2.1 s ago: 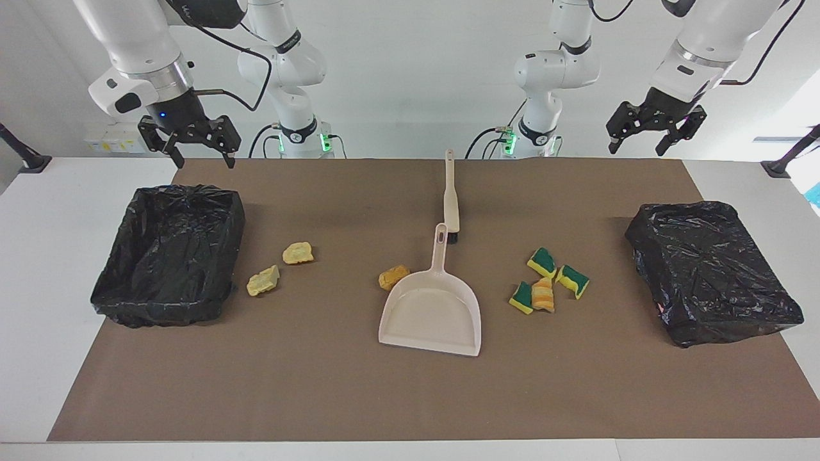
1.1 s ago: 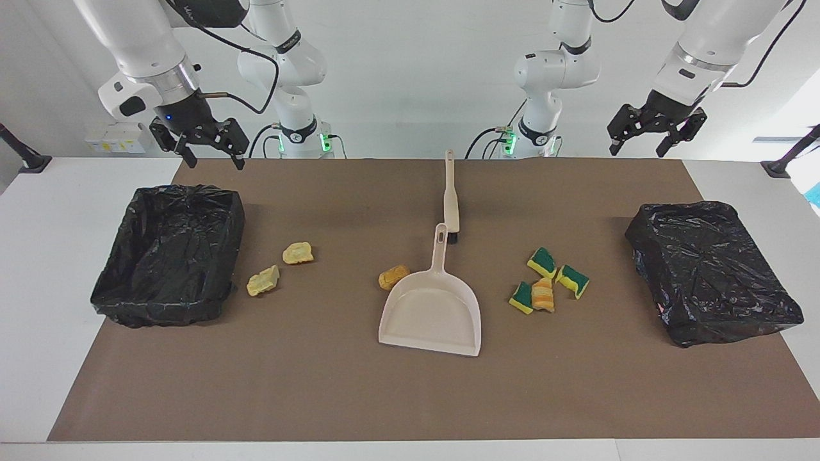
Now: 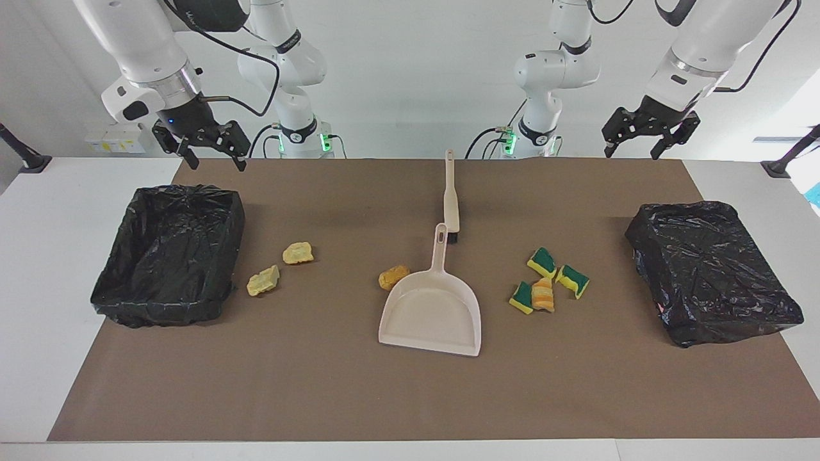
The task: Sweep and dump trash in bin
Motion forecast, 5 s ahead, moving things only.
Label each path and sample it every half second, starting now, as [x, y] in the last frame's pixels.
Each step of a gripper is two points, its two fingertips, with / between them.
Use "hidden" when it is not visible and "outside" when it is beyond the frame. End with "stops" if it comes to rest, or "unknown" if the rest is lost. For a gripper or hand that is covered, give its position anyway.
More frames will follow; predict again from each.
beige hand brush: [451, 201] [451, 201] [451, 201] [451, 201] [451, 201] [451, 201] [454, 202] [474, 203] [533, 211] [594, 252] [627, 290]
robot's left gripper: [608, 155]/[651, 157] [557, 173]/[597, 176] [514, 181]/[552, 184] [469, 177]/[504, 179] [438, 177]/[469, 179] [431, 173]/[459, 175] [444, 179]/[453, 179] [465, 172]/[474, 172] [528, 179]/[538, 179] [596, 230]/[607, 230] [615, 254]/[626, 255]
robot's right gripper: [198, 166]/[241, 168] [201, 167]/[244, 169] [210, 177]/[252, 178] [259, 209]/[301, 209] [321, 237]/[361, 237] [321, 239]/[361, 239] [323, 239]/[362, 239] [356, 241]/[394, 243] [396, 240]/[432, 244] [420, 242]/[454, 246] [426, 248]/[444, 250]

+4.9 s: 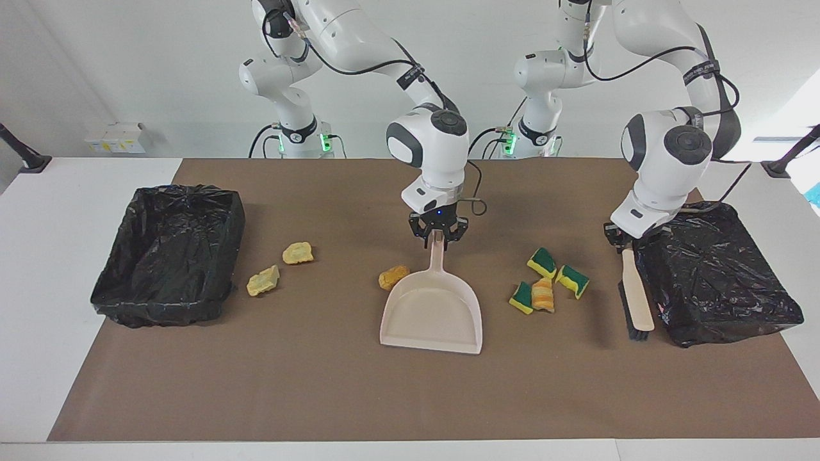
beige dustpan: [432, 305] [431, 308] [434, 312] [430, 287] [422, 273] [431, 266] [433, 264] [445, 263] stops
beige hand brush: [633, 289] [604, 289] [583, 282] [550, 263] [590, 266] [562, 260] [521, 254] [505, 226] [549, 225] [530, 254] [496, 244]
green and yellow sponge: [542, 262] [540, 262] [534, 261] [507, 246] [507, 246] [507, 246] [492, 240] [485, 232] stops
green and yellow sponge: [573, 280] [569, 279] [561, 277] [520, 264] [520, 264] [520, 264] [493, 260] [447, 256] [441, 254] stops
green and yellow sponge: [521, 298] [521, 298] [521, 298] [509, 298] [509, 298] [508, 298] [487, 296] [502, 291] [505, 291] [504, 291] [487, 283]
striped orange croissant: [543, 295] [543, 295] [543, 294] [521, 286] [521, 286] [521, 286] [500, 281] [478, 278] [475, 277] [474, 275] [462, 273]
robot's left gripper: [619, 252]/[630, 253] [590, 250]/[600, 251] [550, 232]/[560, 233] [556, 230]/[567, 231] [569, 231]/[578, 230] [524, 225]/[533, 225] [483, 213]/[492, 214] [489, 187]/[499, 188] [541, 190]/[550, 190] [528, 227]/[537, 229] [495, 207]/[504, 210]
robot's right gripper: [427, 247]/[444, 249] [425, 252]/[437, 252] [396, 250]/[407, 246] [371, 253]/[377, 245] [370, 255]/[372, 246] [378, 255]/[380, 245] [378, 255]/[378, 245] [386, 264]/[386, 254] stops

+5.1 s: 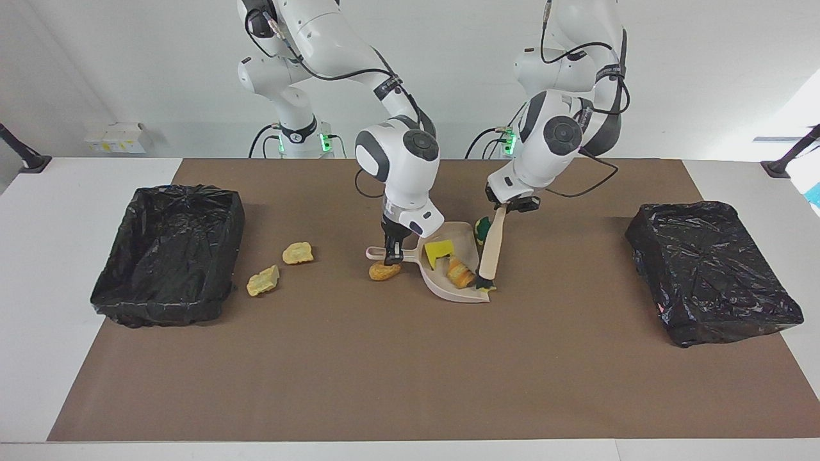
beige dustpan: [446, 261] [442, 258] [440, 254] [438, 248] [438, 247] [438, 247] [431, 243] [432, 244] [432, 250] [406, 244] [339, 225]
beige hand brush: [492, 242] [513, 211] [515, 204] [491, 202] [484, 199] [492, 200] [472, 211] [465, 214] [472, 211] [494, 208] [505, 206]
green and yellow sponge: [486, 230] [486, 230] [485, 231] [484, 232] [483, 232] [483, 232] [459, 235] [449, 239] [452, 244] [433, 239] [370, 220]
green and yellow sponge: [439, 251] [434, 249] [432, 245] [430, 239] [430, 238] [430, 238] [424, 232] [425, 232] [427, 236] [404, 229] [340, 210]
green and yellow sponge: [484, 282] [509, 263] [519, 256] [497, 252] [478, 255] [478, 254] [460, 259] [452, 263] [451, 268] [425, 265] [357, 249]
striped orange croissant: [460, 273] [453, 269] [451, 264] [450, 259] [450, 257] [450, 257] [438, 254] [432, 256] [429, 261] [402, 256] [334, 239]
robot's left gripper: [493, 203]/[502, 206] [517, 172]/[526, 172] [509, 171]/[518, 170] [477, 169]/[486, 170] [488, 167]/[497, 168] [499, 174]/[506, 173] [460, 188]/[468, 188] [453, 184]/[461, 186] [473, 175]/[482, 177] [502, 168]/[511, 169] [496, 173]/[505, 173]
robot's right gripper: [388, 265]/[387, 255] [384, 262]/[383, 252] [382, 261]/[382, 251] [381, 252]/[381, 242] [381, 251]/[380, 241] [376, 245]/[375, 236] [371, 239]/[371, 230] [377, 244]/[377, 235] [373, 247]/[374, 238] [349, 242]/[351, 233] [283, 216]/[286, 205]

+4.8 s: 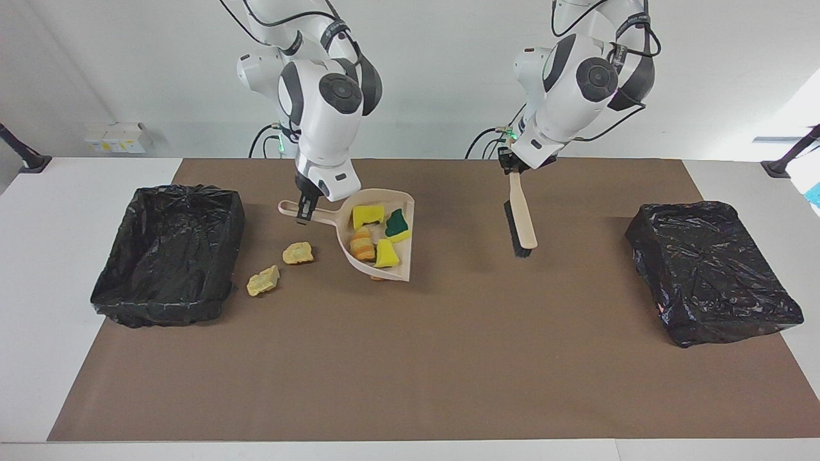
beige dustpan: [368, 230] [273, 214] [184, 215] [144, 208] [102, 189] [87, 182] [87, 182] [170, 214] [226, 238] [260, 255] [347, 271]
beige hand brush: [519, 209] [474, 199] [452, 199] [446, 204] stops
green and yellow sponge: [397, 225] [306, 207] [222, 213] [187, 211] [183, 227] [183, 227] [186, 227] hidden [186, 227] stops
green and yellow sponge: [368, 215] [277, 197] [192, 200] [161, 195] [133, 186] [155, 209] [168, 227] hidden [168, 227] stops
green and yellow sponge: [386, 254] [289, 237] [199, 241] [178, 237] [201, 243] [209, 237] [209, 237] hidden hidden [209, 237] [209, 237]
striped orange croissant: [363, 243] [266, 228] [177, 229] [153, 225] [175, 252] [164, 254] stops
robot's left gripper: [506, 173]/[516, 173] [462, 165]/[471, 164] [441, 170]/[449, 170] [433, 178]/[442, 178] [435, 181]/[443, 181] [434, 183]/[449, 183] [440, 196]/[471, 194] [490, 205]/[524, 202] [559, 212]/[593, 211] [603, 195]/[642, 193] [629, 158]/[673, 155]
robot's right gripper: [305, 225]/[308, 215] [204, 204]/[209, 193] [106, 198]/[114, 187] [58, 186]/[65, 175] [10, 154]/[18, 143] outside [18, 157]/[27, 146] [89, 186]/[98, 177] [163, 201]/[175, 193] [259, 208]/[273, 204] [343, 213]/[356, 212]

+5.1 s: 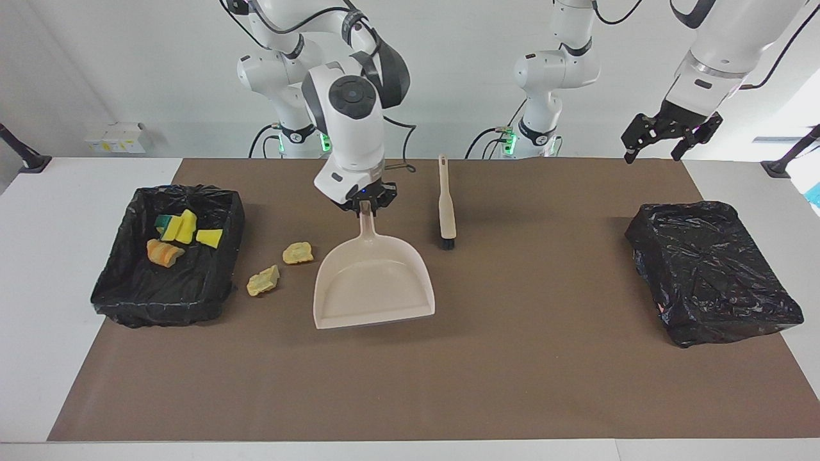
beige dustpan: [373, 275] [435, 283] [454, 300] [455, 312] [454, 314] stops
robot's right gripper: [358, 215]/[371, 214] [426, 225]/[438, 225] [444, 246]/[456, 247] [445, 258]/[457, 258] [445, 258]/[457, 258] [444, 258]/[456, 258] [443, 258]/[455, 259] [441, 259]/[455, 259] [435, 256]/[462, 257] [428, 240]/[465, 240] [430, 195]/[463, 198]

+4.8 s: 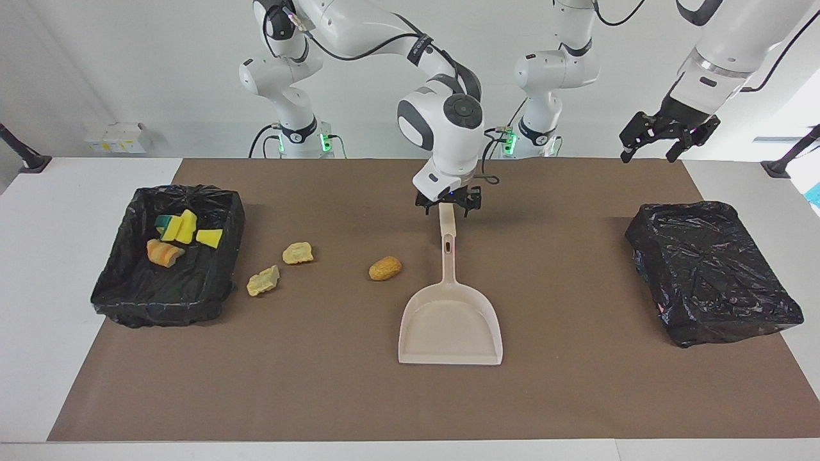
beige dustpan: [450, 318] [450, 318] [450, 318] [450, 318] [450, 318] [450, 318] [450, 318] [449, 319] [461, 303] [466, 265] [454, 255]
beige hand brush: [446, 207] [446, 207] [446, 207] [443, 206] [429, 197] [371, 194] [313, 217] [275, 242] [258, 250] [319, 242] [354, 235]
pale yellow crumpled scrap: [263, 280] [263, 280] [263, 280] [263, 280] [263, 280] [263, 280] [263, 280] [263, 280] [265, 281] [331, 273] [353, 271]
pale yellow crumpled scrap: [297, 254] [297, 254] [297, 254] [297, 254] [297, 254] [297, 254] [297, 254] [297, 254] [297, 254] [347, 246] [374, 240]
robot's left gripper: [627, 160]/[669, 159] [625, 165]/[669, 164] [554, 208]/[597, 209] [465, 261]/[505, 265] [425, 259]/[462, 264] [427, 257]/[462, 261] [436, 255]/[458, 258] [456, 254]/[468, 256] [511, 225]/[522, 232] [528, 216]/[535, 225] [510, 225]/[515, 235]
robot's right gripper: [428, 215]/[463, 217] [427, 181]/[458, 183] [423, 174]/[453, 176] [433, 179]/[449, 180] [423, 167]/[432, 168] [379, 154]/[388, 157] [321, 176]/[330, 179] [272, 212]/[282, 214] [269, 218]/[279, 219] [323, 210]/[332, 209] [356, 202]/[366, 201]

